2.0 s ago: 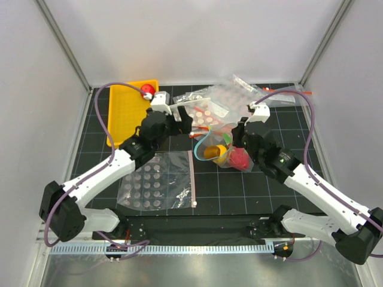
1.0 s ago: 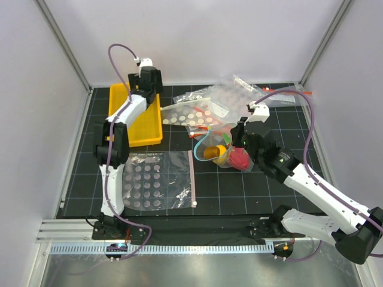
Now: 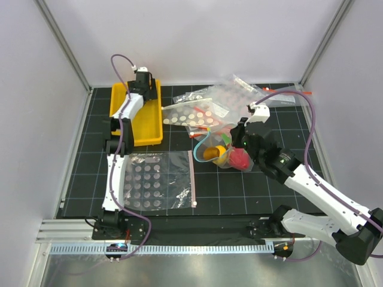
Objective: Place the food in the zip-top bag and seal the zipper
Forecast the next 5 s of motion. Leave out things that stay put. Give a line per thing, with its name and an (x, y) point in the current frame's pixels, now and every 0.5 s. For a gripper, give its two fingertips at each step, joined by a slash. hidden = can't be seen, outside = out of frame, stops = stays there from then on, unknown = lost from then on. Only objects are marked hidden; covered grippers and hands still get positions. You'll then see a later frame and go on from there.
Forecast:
red apple: hidden hidden hidden (137, 88) (159, 105) (186, 122) (205, 133) (215, 141) (222, 144) (226, 142) (231, 139)
robot's left gripper: (137, 98)/(152, 96) (131, 98)/(148, 96) (131, 92)/(144, 91) (130, 95)/(144, 92) (153, 103)/(167, 96) (180, 124)/(195, 123) (200, 133)/(214, 139) (212, 140)/(226, 148) (218, 138)/(232, 147) (214, 138)/(233, 150) (200, 130)/(219, 139)

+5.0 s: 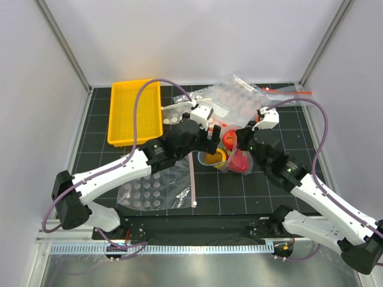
red apple: (231, 139) (232, 139) (205, 138) (199, 138) (196, 135) (199, 136) hidden hidden (212, 153) (211, 156) (209, 160)
clear zip-top bag with blue zipper: (226, 150) (226, 151) (206, 152) (202, 150) (200, 150) (196, 155) (196, 157) (197, 156) (201, 158) (199, 162) (196, 165)
yellow lemon: (218, 158) (219, 155) (201, 153) (196, 152) (193, 151) (193, 151) (192, 153) (193, 155) (197, 161) (196, 164) (192, 167)
pink dragon fruit: (238, 161) (237, 163) (209, 169) (206, 168) (201, 166) (195, 168) (193, 170) (194, 170) stops
brown kiwi: (213, 157) (213, 155) (203, 162) (203, 159) (198, 160) (195, 160) (194, 161) (192, 163) (189, 169) (185, 173) (181, 175)
polka-dot bag with pink zipper: (157, 180) (157, 180) (157, 180) (157, 180) (156, 180) (148, 181) (148, 181) (146, 181) (143, 181) stops
robot's left gripper: (200, 131)/(220, 139) (205, 140)/(205, 140) (197, 132)/(197, 132) (191, 130)/(192, 130) (190, 126)/(190, 126) (181, 123)/(203, 126) (191, 130)/(212, 132) (206, 133)/(206, 133) (202, 142)/(202, 143) (196, 153)/(196, 153) (192, 156)/(192, 156)
robot's right gripper: (238, 131)/(238, 131) (234, 132)/(234, 132) (199, 147)/(206, 144) (194, 149)/(210, 140) (189, 157)/(199, 148) (198, 150)/(198, 150) (197, 151)/(197, 151) (192, 154)/(201, 146) (220, 138)/(229, 134) (207, 149)/(221, 139) (206, 154)/(219, 141)

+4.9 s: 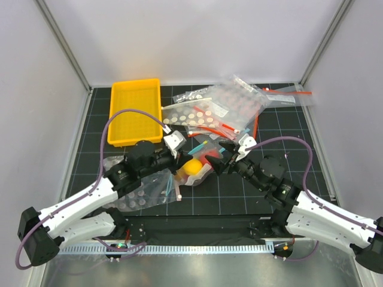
red apple: (209, 160) (208, 164) (208, 166) (207, 171) (206, 172) (206, 174) stops
clear zip-top bag with blue zipper: (196, 165) (195, 167) (194, 169) (192, 172) stops
yellow lemon: (192, 167) (192, 169) (191, 172) (186, 175) (186, 177) stops
brown kiwi: (181, 175) (180, 175) (178, 176) (172, 175) stops
robot's left gripper: (192, 156)/(193, 156) (192, 158)/(192, 158) (190, 153)/(196, 164) (194, 147)/(200, 160) (200, 156)/(201, 160) (199, 151)/(201, 157) (198, 148)/(203, 161) (197, 149)/(202, 161) (200, 155)/(201, 158) (200, 157)/(201, 158) (201, 159)/(202, 159)
robot's right gripper: (206, 155)/(219, 142) (205, 153)/(214, 141) (206, 151)/(206, 151) (203, 158)/(203, 158) (200, 160)/(200, 160) (199, 162)/(199, 162) (199, 162)/(199, 162) (200, 162)/(200, 162) (200, 162)/(200, 162) (202, 161)/(202, 161) (204, 160)/(205, 158)

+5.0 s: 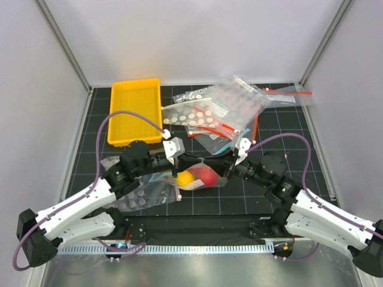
red apple: (208, 176) (208, 177) (208, 176) (214, 172) (240, 168) (251, 163) (251, 164) (243, 164) (221, 172) (217, 184) (225, 163)
clear zip-top bag with blue zipper: (193, 175) (193, 176) (195, 175) (204, 170) (225, 167) (237, 161) (234, 162) (225, 164) (210, 170) (208, 180) (211, 168)
yellow lemon: (184, 179) (184, 179) (184, 179) (192, 175) (220, 173) (230, 166) (234, 169) (223, 170) (195, 173) (189, 179) (204, 180)
pink dragon fruit: (196, 179) (196, 179) (196, 179) (202, 178) (219, 182) (229, 173) (241, 173) (234, 173) (205, 179) (200, 188) (213, 179)
brown kiwi: (169, 175) (169, 175) (170, 175) (178, 172) (204, 169) (216, 163) (219, 168) (209, 169) hidden hidden (189, 181)
robot's left gripper: (201, 159)/(201, 159) (200, 162)/(200, 163) (202, 163)/(202, 164) (202, 161)/(202, 161) (203, 160)/(203, 161) (202, 157)/(203, 158) (197, 152)/(204, 166) (211, 155)/(216, 166) (201, 159)/(201, 159) (196, 163)/(196, 163) (186, 144)/(197, 154)
robot's right gripper: (204, 160)/(206, 157) (200, 164)/(203, 157) (203, 162)/(203, 162) (218, 152)/(218, 152) (251, 139)/(251, 139) (271, 140)/(271, 140) (251, 137)/(251, 137) (238, 140)/(238, 140) (240, 136)/(257, 133) (246, 133)/(265, 134) (240, 128)/(262, 132)

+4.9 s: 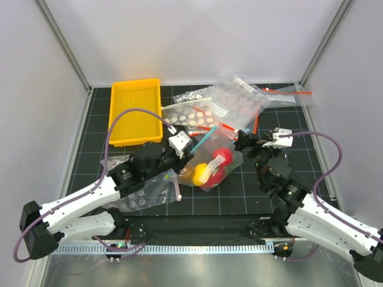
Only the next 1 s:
red apple: (223, 157) (234, 184) (243, 204)
clear zip-top bag with blue zipper: (208, 161) (220, 191) (230, 214)
yellow lemon: (202, 174) (212, 197) (220, 215)
pink dragon fruit: (212, 177) (216, 186) (219, 193)
brown kiwi: (186, 173) (200, 203) (210, 225)
robot's left gripper: (192, 152)/(194, 155) (149, 132)/(172, 136) (125, 141)/(145, 138)
robot's right gripper: (240, 130)/(263, 133) (250, 123)/(271, 134) (276, 130)/(294, 146)

